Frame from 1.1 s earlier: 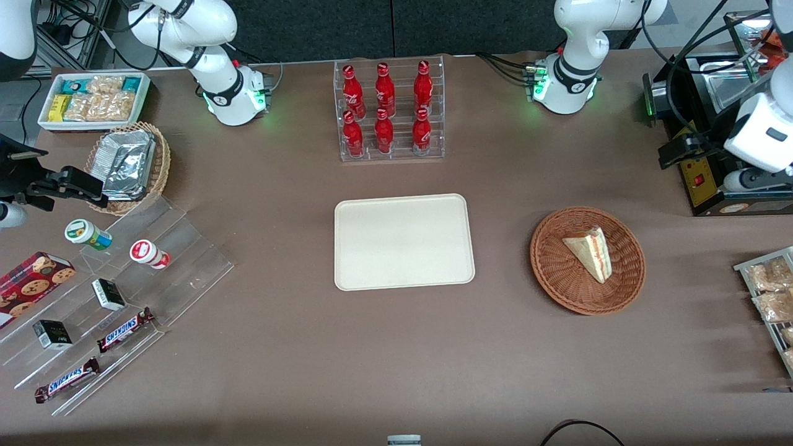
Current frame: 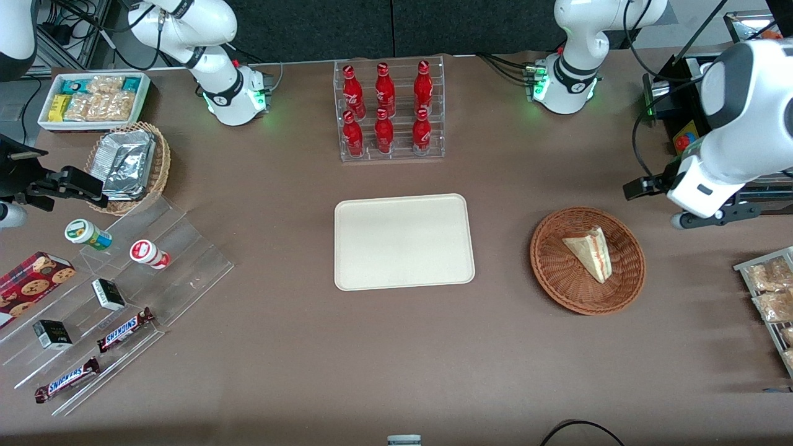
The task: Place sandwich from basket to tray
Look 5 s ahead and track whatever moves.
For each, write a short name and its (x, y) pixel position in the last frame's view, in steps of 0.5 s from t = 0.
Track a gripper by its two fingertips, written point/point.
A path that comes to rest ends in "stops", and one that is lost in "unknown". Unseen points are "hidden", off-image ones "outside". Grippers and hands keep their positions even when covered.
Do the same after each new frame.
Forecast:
triangular sandwich: (591, 253) (591, 253) (591, 253) (591, 253) (591, 253) (591, 254) (588, 253) (566, 258) (501, 256) (436, 250) (412, 246)
right gripper: (685, 224)/(717, 219) (666, 243)/(692, 231) (644, 253)/(665, 239) (627, 260)/(645, 246) (614, 262)/(631, 248) (602, 262)/(618, 250) (593, 260)/(607, 251) (568, 263)/(583, 256) (498, 257)/(513, 253) (431, 253)/(447, 251) (405, 249)/(421, 248)

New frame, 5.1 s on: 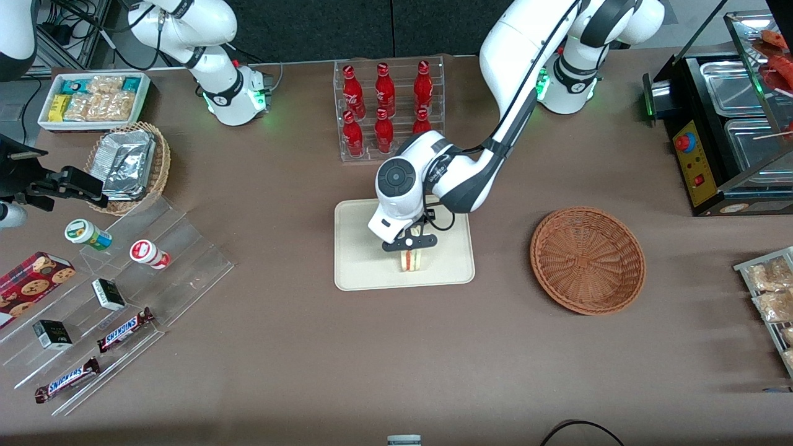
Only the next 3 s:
right gripper: (403, 249)/(419, 248) (401, 248)/(418, 247) (399, 247)/(417, 245) (397, 246)/(417, 244) (439, 262)/(464, 258) (526, 279)/(553, 274) (608, 282)/(638, 278)

